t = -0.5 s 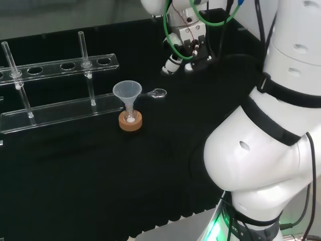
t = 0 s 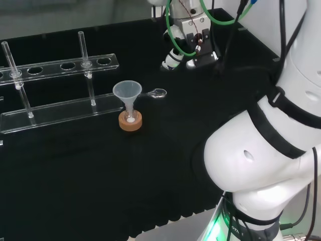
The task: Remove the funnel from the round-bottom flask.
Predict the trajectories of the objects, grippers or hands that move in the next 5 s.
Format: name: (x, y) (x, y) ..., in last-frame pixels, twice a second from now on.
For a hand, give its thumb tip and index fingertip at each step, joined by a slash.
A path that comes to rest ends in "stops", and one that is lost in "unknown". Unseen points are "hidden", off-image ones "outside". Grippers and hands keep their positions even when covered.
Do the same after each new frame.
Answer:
robot hand: (164, 69)/(190, 67) (147, 78)/(176, 72) (131, 87)/(162, 77) (115, 95)/(147, 82) (112, 100)/(140, 86) (114, 108)/(138, 92) (119, 113)/(140, 96) (121, 115)/(140, 98) (121, 114)/(139, 99) (125, 113)/(137, 100) (127, 112)/(137, 101)

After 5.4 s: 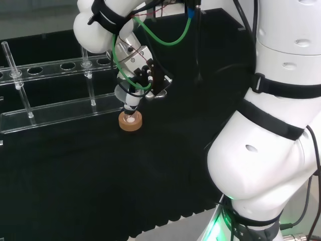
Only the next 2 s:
translucent plastic funnel: (129, 97) (131, 94) (131, 89) (129, 84) (128, 81)
robot hand: (128, 112)/(137, 101) (130, 108)/(139, 98) (129, 101)/(138, 93) (127, 96)/(137, 88) (125, 93)/(136, 85)

